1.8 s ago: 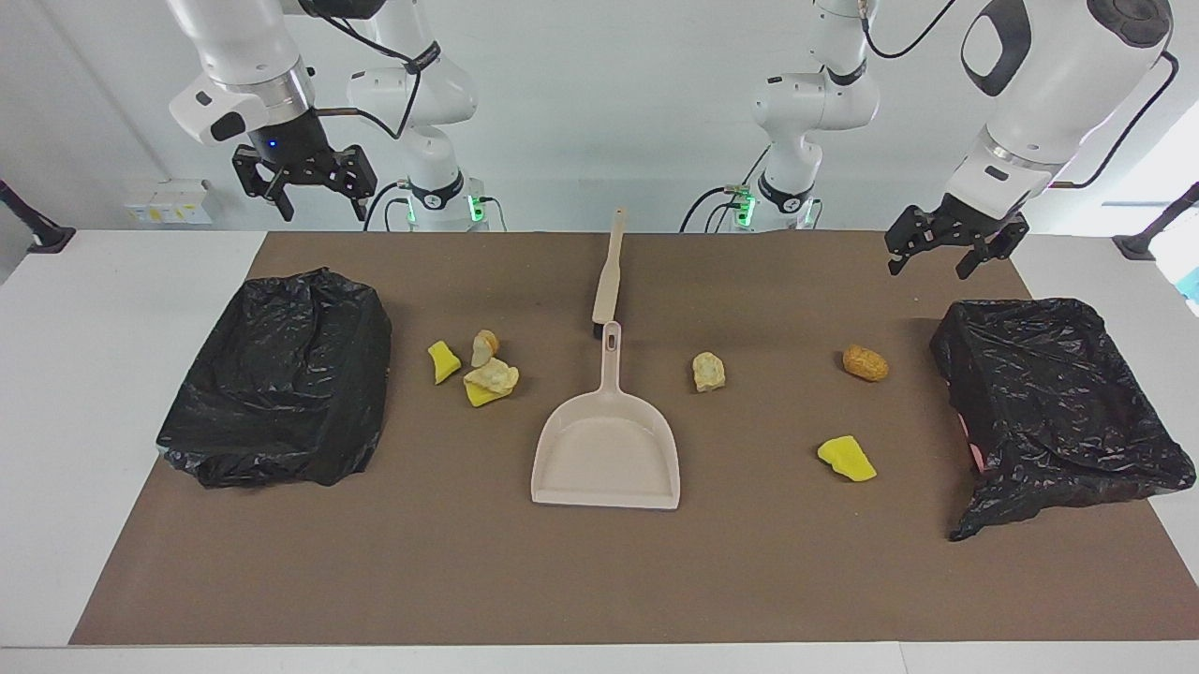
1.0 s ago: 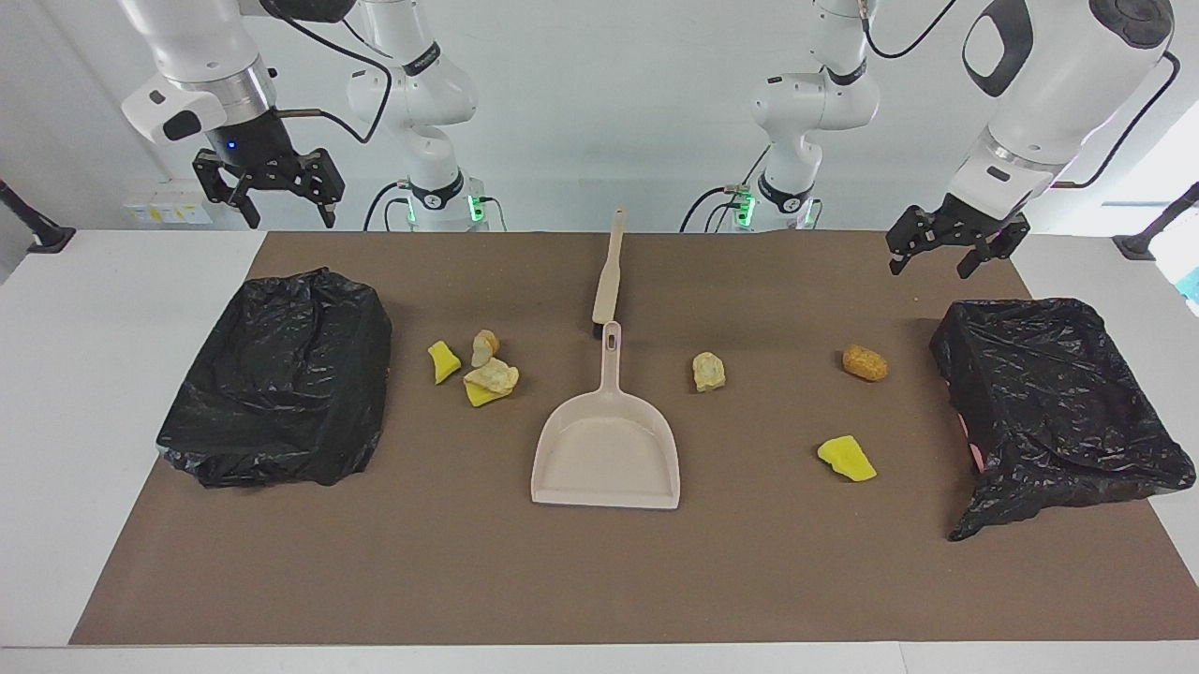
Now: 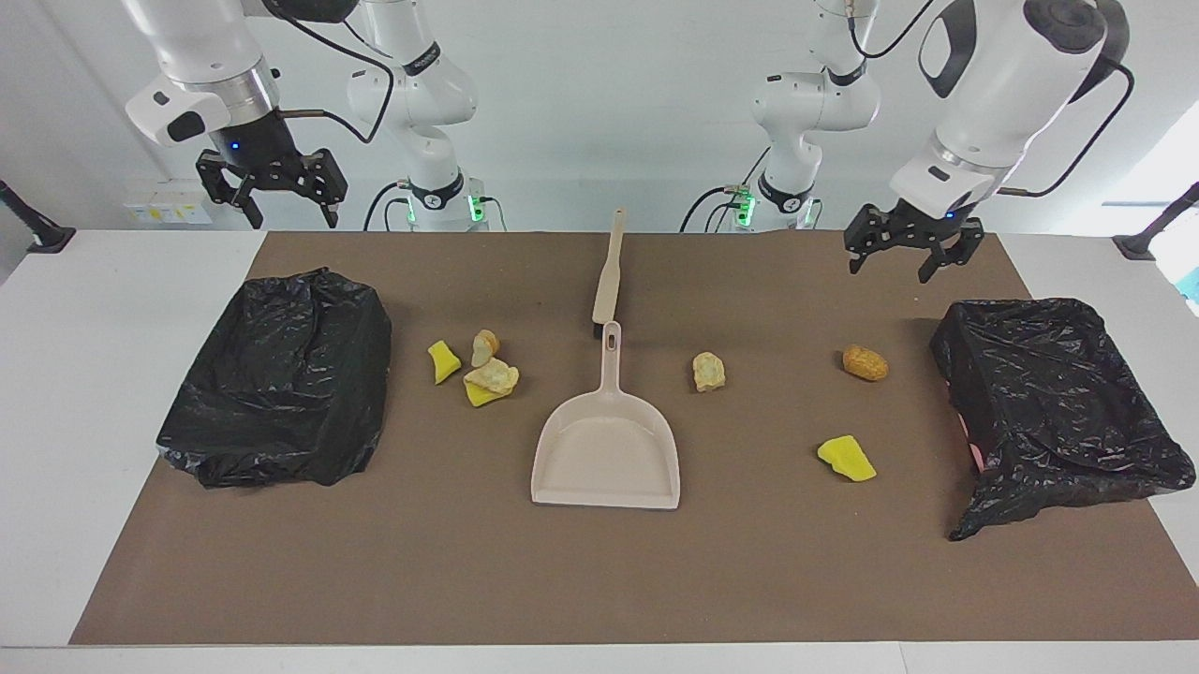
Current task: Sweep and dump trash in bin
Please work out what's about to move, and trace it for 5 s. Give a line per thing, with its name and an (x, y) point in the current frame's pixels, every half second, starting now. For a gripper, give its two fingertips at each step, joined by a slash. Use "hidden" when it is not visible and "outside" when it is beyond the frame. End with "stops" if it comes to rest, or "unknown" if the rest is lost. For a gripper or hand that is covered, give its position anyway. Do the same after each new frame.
beige hand brush: (609, 281) (609, 281) (609, 281) (609, 281) (609, 281) (609, 281) (608, 281) (629, 291) (686, 318) (785, 327) (888, 333)
robot's left gripper: (862, 269)/(926, 276) (742, 260)/(800, 274) (651, 244)/(700, 259) (602, 242)/(644, 255) (593, 237)/(633, 249) (595, 236)/(630, 245) (605, 239)/(626, 245) (624, 245)/(636, 247) (677, 269)/(690, 268) (737, 292)/(751, 290) (851, 299)/(863, 293)
robot's right gripper: (262, 224)/(331, 223) (265, 220)/(334, 220) (268, 218)/(337, 217) (272, 216)/(340, 214) (272, 216)/(339, 214) (272, 217)/(340, 214) (272, 217)/(340, 214) (272, 217)/(340, 214) (273, 217)/(340, 214) (336, 239)/(401, 236) (451, 310)/(511, 307)

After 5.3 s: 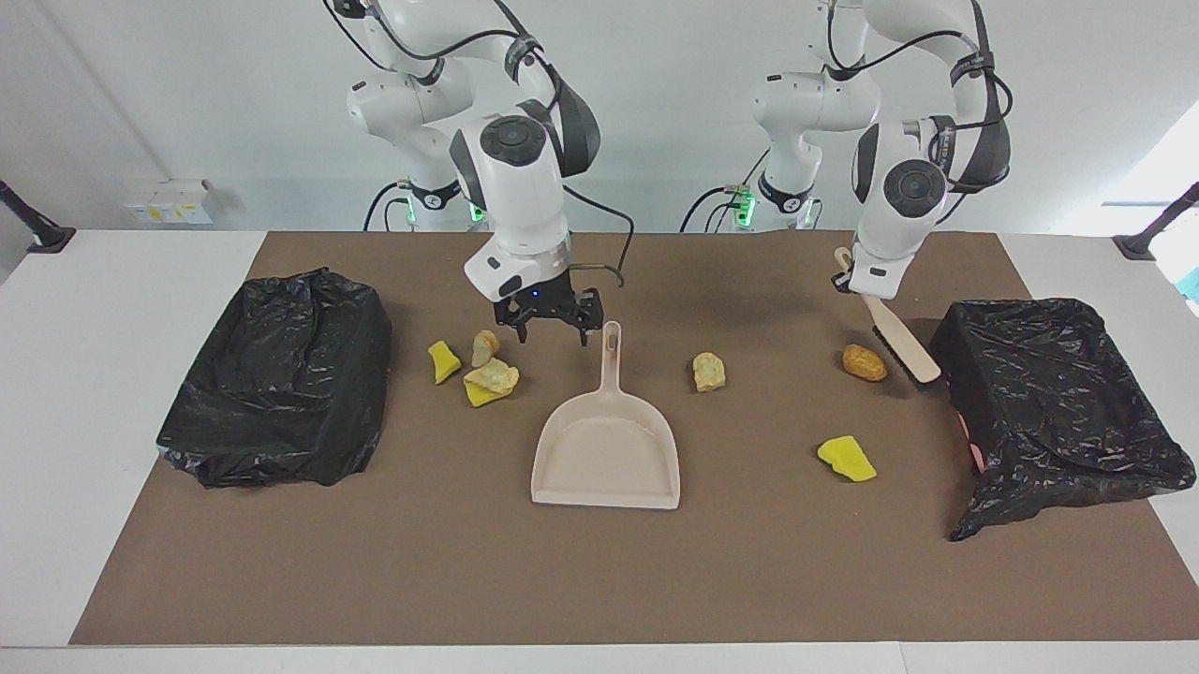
beige hand brush: (894, 328) (856, 339) (785, 346) (757, 343) (827, 354) (893, 395) (859, 412) (811, 391) (782, 365) (756, 356) (703, 342)
beige dustpan: (605, 440) (605, 440) (605, 440) (599, 444) (583, 439) (592, 376) (610, 363) (617, 363) stops
brown bread roll: (864, 363) (841, 367) (764, 369) (729, 365) (729, 365) (729, 365) (729, 365) (729, 365) (727, 364) (710, 357) (670, 340)
pale bread chunk: (708, 371) (708, 371) (708, 371) (701, 373) (701, 373) (701, 373) (701, 373) (701, 373) (699, 373) (685, 372) (653, 369)
yellow sponge piece: (847, 457) (847, 457) (847, 457) (847, 457) (847, 457) (847, 457) (824, 440) (782, 411) (758, 388) (735, 380) (680, 368)
robot's left gripper: (857, 290)/(869, 284) (823, 300)/(835, 295) (769, 298)/(782, 298) (754, 295)/(767, 297) (814, 299)/(828, 300) (881, 344)/(896, 345) (859, 366)/(873, 369) (816, 337)/(830, 341) (769, 314)/(782, 314) (750, 308)/(763, 308) (692, 294)/(705, 295)
robot's right gripper: (525, 339)/(581, 342) (585, 355)/(637, 359) (585, 361)/(633, 364) (600, 366)/(617, 367) (547, 354)/(565, 350) (514, 327)/(525, 314) (539, 324)/(548, 311) (537, 328)/(545, 316) (546, 331)/(554, 318) stops

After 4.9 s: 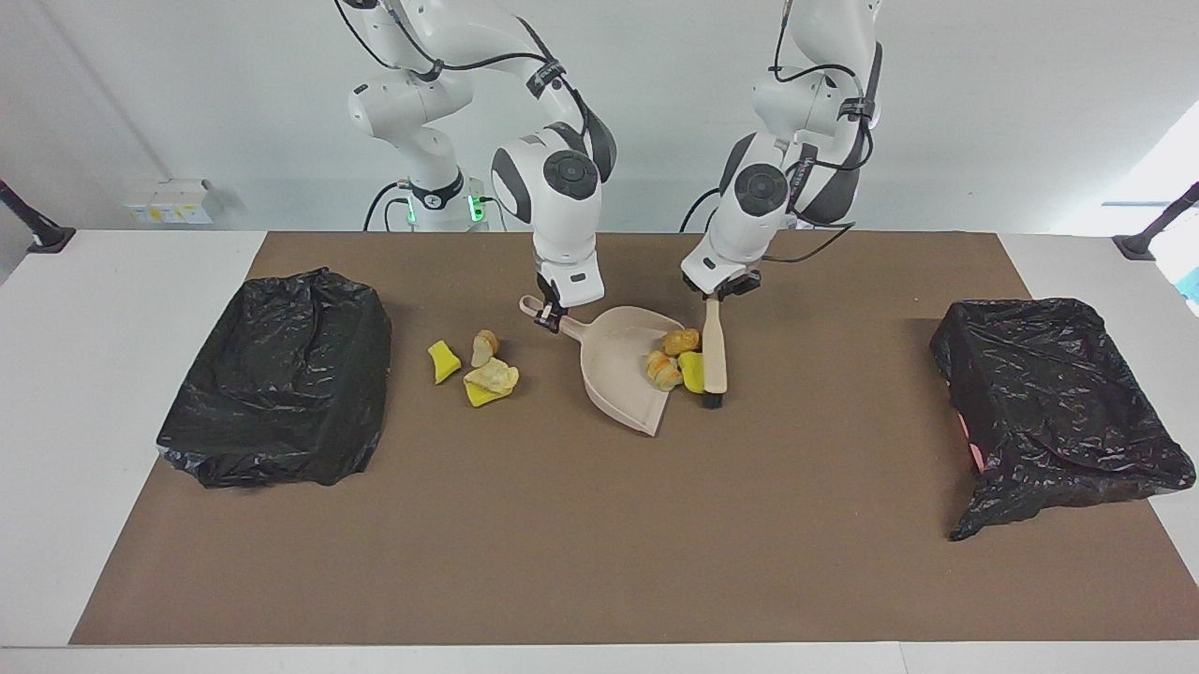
beige hand brush: (714, 346) (668, 330) (724, 354) (742, 355) (699, 331) (646, 288) (637, 283) stops
beige dustpan: (626, 363) (626, 363) (617, 363) (558, 352) (409, 334) (270, 330) (222, 334) (212, 333) (216, 331) (242, 295) (246, 259)
brown bread roll: (680, 343) (628, 331) (622, 329) (568, 316) (427, 297) (293, 296) (264, 304) (315, 309) (339, 313) stops
pale bread chunk: (663, 369) (607, 369) (598, 369) (536, 354) (391, 337) (250, 335) (216, 343) (272, 352) (289, 359) (330, 356) (330, 350)
yellow sponge piece: (691, 371) (632, 358) (627, 358) (570, 346) (425, 327) (287, 326) (252, 332) (300, 341) (304, 339) (313, 328) (309, 324)
robot's left gripper: (704, 298)/(717, 299) (663, 283)/(676, 285) (719, 311)/(732, 311) (732, 310)/(745, 309) (682, 289)/(695, 288) (630, 244)/(642, 244) (620, 248)/(642, 247) (649, 286)/(694, 281) (735, 318)/(786, 315) (837, 304)/(894, 306) (872, 284)/(936, 285)
robot's right gripper: (553, 331)/(560, 318) (553, 331)/(560, 318) (551, 331)/(558, 318) (497, 310)/(508, 298) (318, 291)/(331, 277) (169, 279)/(185, 267) (108, 299)/(120, 284) (102, 306)/(108, 289) (110, 308)/(112, 291) (144, 267)/(146, 248) (138, 214)/(146, 197)

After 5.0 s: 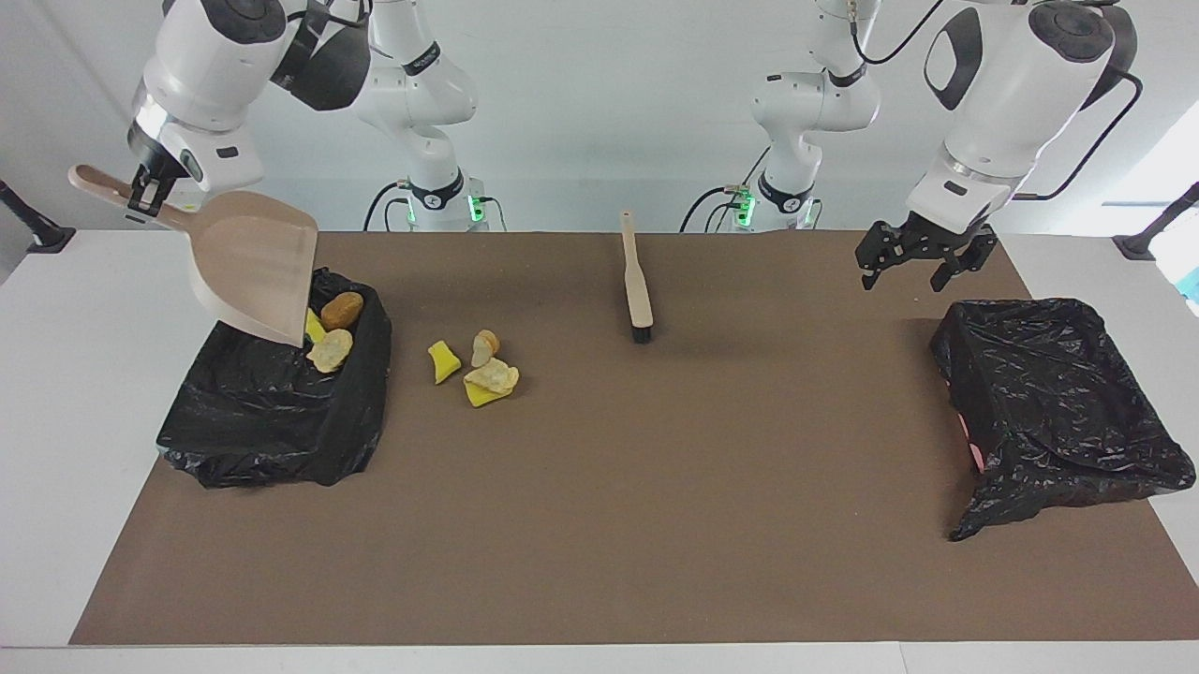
beige dustpan: (244, 258) (375, 305) (489, 375) (607, 461) (658, 485) stops
robot's left gripper: (872, 284)/(936, 285) (898, 278)/(960, 280) (895, 275)/(957, 278) (895, 274)/(958, 277) (894, 274)/(958, 277) (892, 275)/(955, 278) (863, 287)/(926, 293) (783, 334)/(843, 337) (715, 370)/(771, 368) (657, 384)/(712, 379) (619, 400)/(670, 394)
robot's right gripper: (137, 215)/(144, 197) (288, 231)/(306, 221) (456, 286)/(476, 283) (591, 367)/(610, 365) (636, 397)/(654, 396) (631, 408)/(661, 405) (581, 316)/(638, 309) (598, 248)/(649, 239) (601, 240)/(646, 231) (607, 242)/(649, 233) (610, 245)/(651, 236)

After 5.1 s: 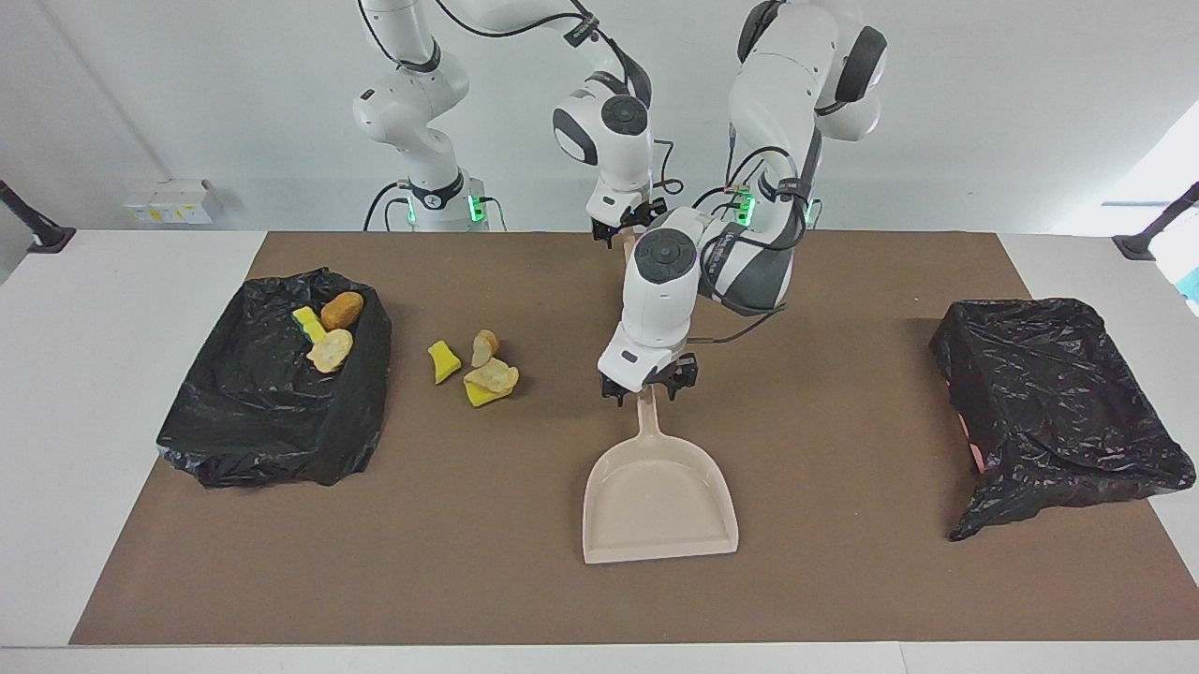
beige hand brush: (637, 283) (637, 283) (617, 273) (527, 264) (466, 305) (428, 349) (430, 364) (487, 366) (547, 359) (530, 326) (508, 253)
beige dustpan: (658, 491) (665, 492) (679, 489) (680, 470) (655, 437) (626, 397) (606, 367) (599, 358) (598, 358) (606, 369) (637, 387)
yellow sponge piece: (444, 361) (444, 361) (444, 361) (444, 361) (444, 361) (444, 361) (452, 361) (506, 356) (568, 349) (576, 369) (609, 387)
yellow sponge block: (485, 389) (485, 389) (485, 389) (485, 389) (485, 389) (485, 389) (489, 389) (521, 384) (583, 377) (598, 399) (631, 419)
small bread slice: (485, 348) (485, 348) (485, 348) (485, 348) (485, 348) (485, 348) (489, 347) (519, 341) (566, 328) (568, 343) (595, 356)
crusty bread wedge: (493, 376) (493, 376) (493, 376) (493, 376) (493, 376) (493, 376) (497, 376) (532, 370) (613, 356) (621, 367) (652, 384)
robot's left gripper: (620, 402)/(670, 395) (638, 410)/(655, 407) (672, 402)/(691, 403) (715, 383)/(732, 391) (730, 374)/(740, 389) (703, 368)/(708, 382) (671, 334)/(674, 347) (666, 320)/(671, 333) (665, 326)/(669, 339) (673, 336)/(678, 348) (708, 357)/(714, 371)
robot's right gripper: (611, 245)/(651, 236) (625, 245)/(637, 243) (602, 226)/(615, 224) (519, 208)/(533, 207) (433, 254)/(448, 255) (414, 302)/(429, 303) (418, 308)/(433, 308) (487, 314)/(501, 312) (540, 305)/(553, 303) (519, 267)/(534, 265) (501, 198)/(515, 196)

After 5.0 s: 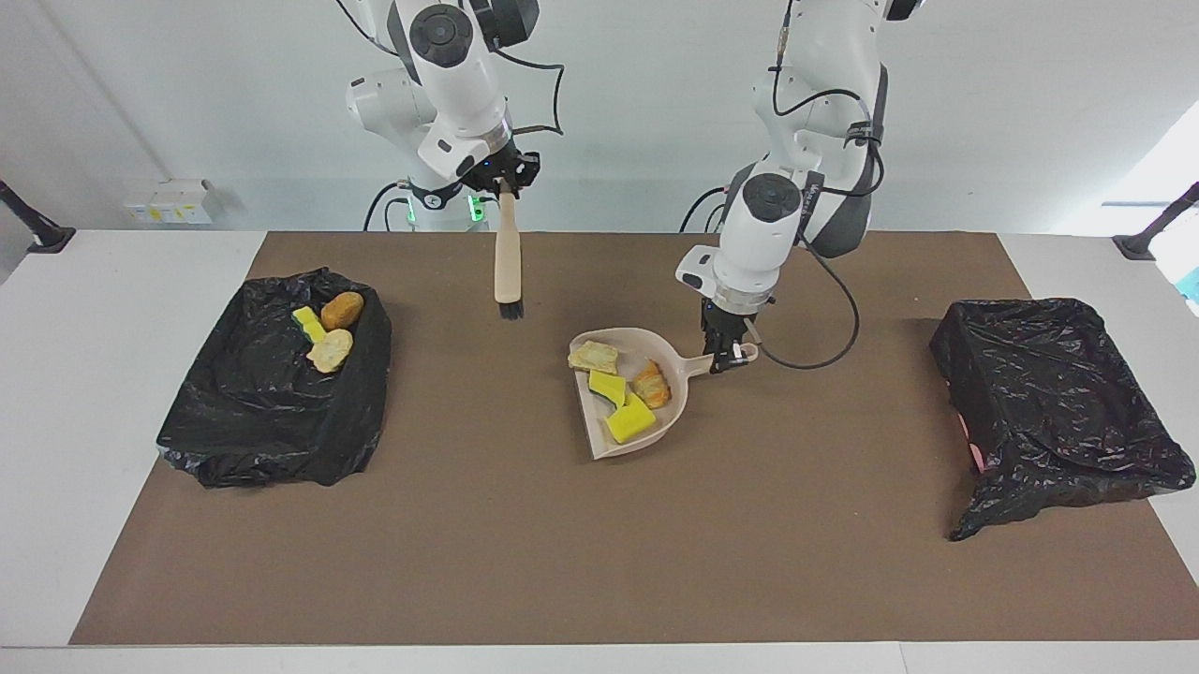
beige hand brush: (508, 253) (544, 255) (579, 269) (592, 283) stops
beige dustpan: (635, 388) (714, 384) (822, 377) (961, 358) (1074, 363) (1130, 360) (1164, 337) (1128, 324) (1002, 348) (879, 381) (830, 391)
yellow sponge piece: (607, 388) (687, 382) (799, 378) (944, 363) (1052, 368) (1070, 377) (1068, 392) stops
yellow sponge block: (629, 419) (715, 419) (832, 417) (979, 398) (1091, 399) (1120, 403) (1112, 432) (1107, 449) stops
small bread slice: (594, 356) (666, 347) (771, 340) (910, 327) (1011, 336) (993, 334) (978, 331) stops
crusty bread wedge: (650, 384) (730, 379) (839, 374) (979, 356) (1092, 357) (1112, 357) (1072, 364) (1051, 369) stops
robot's left gripper: (707, 357)/(712, 370) (789, 359)/(797, 375) (908, 343)/(919, 360) (1050, 327)/(1063, 342) (1183, 318)/(1197, 334) outside outside outside (1075, 270)/(1093, 284) (925, 297)/(945, 306) (792, 301)/(812, 305)
robot's right gripper: (500, 198)/(515, 197) (523, 201)/(537, 200) (575, 223)/(588, 223) (584, 239)/(596, 238) (585, 243)/(598, 243) (577, 247)/(613, 245) (561, 267)/(608, 266) (516, 286)/(567, 286) (439, 291)/(494, 288) (361, 284)/(421, 284) (299, 239)/(363, 242)

